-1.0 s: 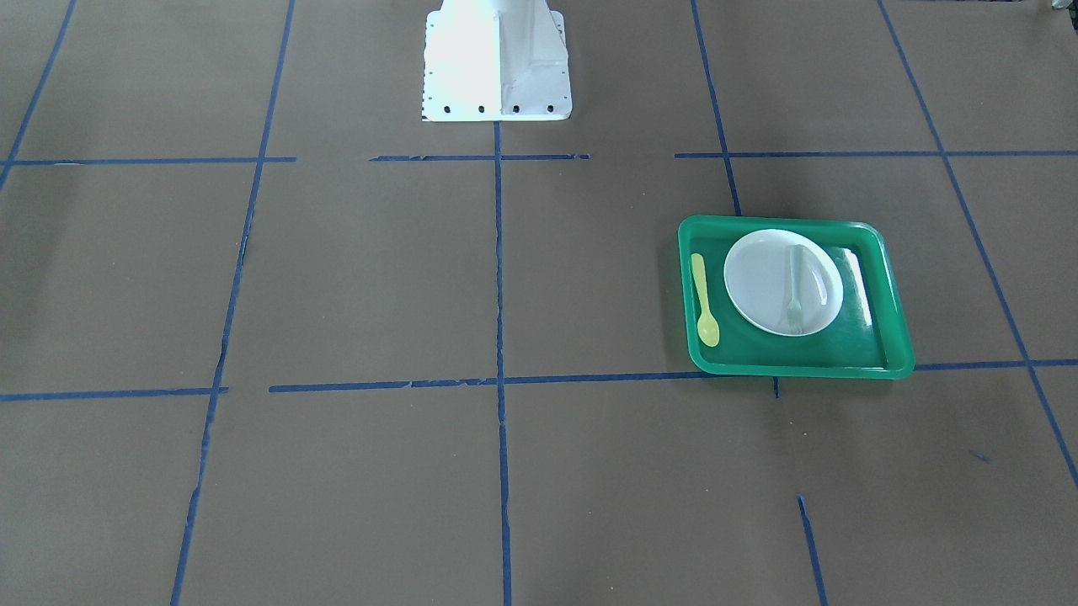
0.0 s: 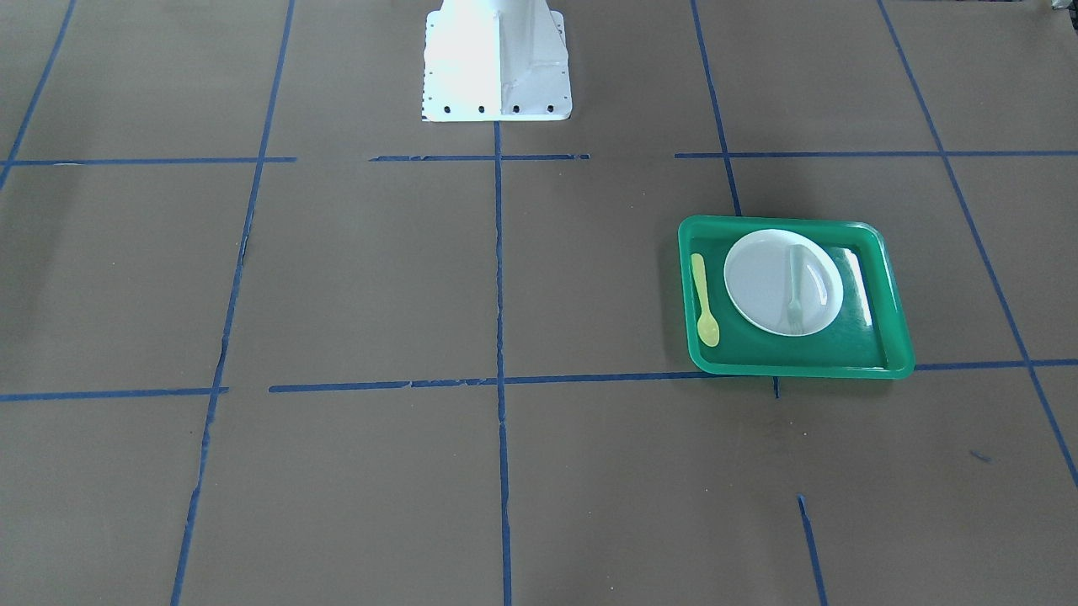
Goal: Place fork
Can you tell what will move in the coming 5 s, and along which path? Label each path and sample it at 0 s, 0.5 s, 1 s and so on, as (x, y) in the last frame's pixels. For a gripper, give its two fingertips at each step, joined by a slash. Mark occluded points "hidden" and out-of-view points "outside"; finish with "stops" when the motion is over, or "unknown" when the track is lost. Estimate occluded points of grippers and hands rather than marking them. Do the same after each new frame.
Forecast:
pale green plastic fork: (795, 288) (795, 288) (795, 288) (795, 288) (795, 288) (795, 288) (794, 288) (792, 288) (822, 291) (852, 295) (863, 298)
robot's left gripper: outside (1004, 256)/(939, 249) (894, 262)/(835, 258) (840, 278)/(786, 274) (819, 280)/(766, 276) (814, 288)/(767, 285) (796, 291)/(777, 289) (791, 286)/(781, 286) (823, 280)/(814, 279) (862, 290)/(852, 289) (869, 291)/(856, 290)

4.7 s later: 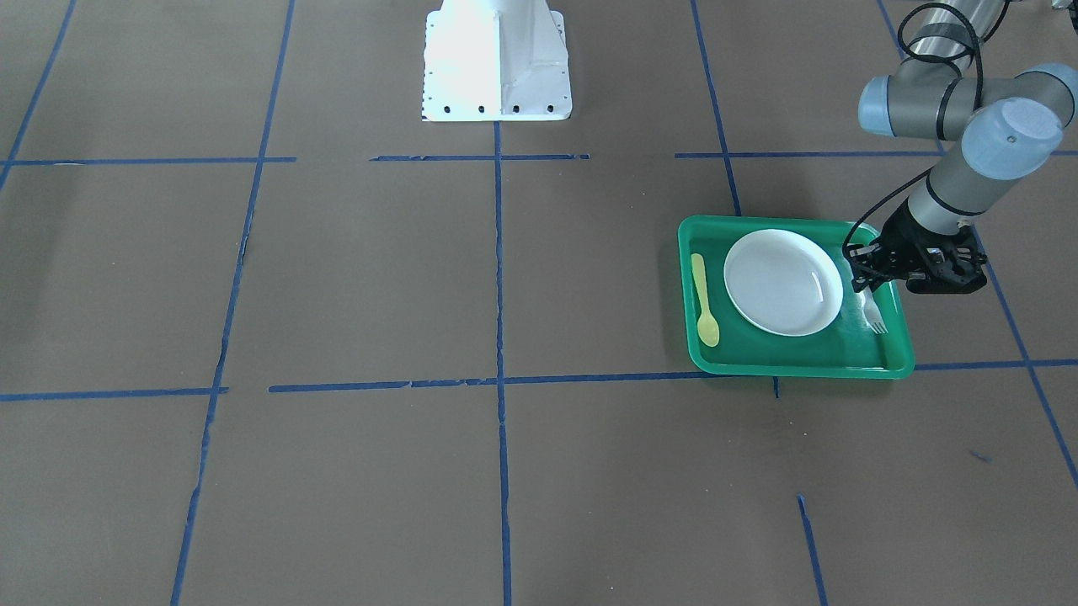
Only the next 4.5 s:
robot's left gripper: (865, 290)/(855, 290) (882, 291)/(849, 289) (943, 292)/(882, 287) outside/(1000, 271) outside outside outside outside outside outside

